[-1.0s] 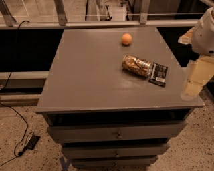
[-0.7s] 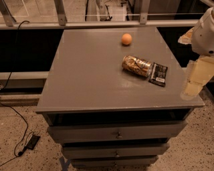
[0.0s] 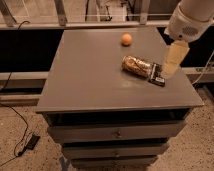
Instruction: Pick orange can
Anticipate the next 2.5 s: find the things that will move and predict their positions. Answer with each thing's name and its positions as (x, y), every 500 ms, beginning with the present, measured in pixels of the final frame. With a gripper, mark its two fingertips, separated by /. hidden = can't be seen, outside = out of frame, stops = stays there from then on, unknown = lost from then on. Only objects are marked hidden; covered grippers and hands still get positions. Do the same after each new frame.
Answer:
robot gripper: (165, 77)/(166, 61) (148, 74)/(150, 58) (130, 70)/(134, 55) (122, 75)/(128, 60) (122, 74)/(127, 62) (124, 72)/(127, 62)

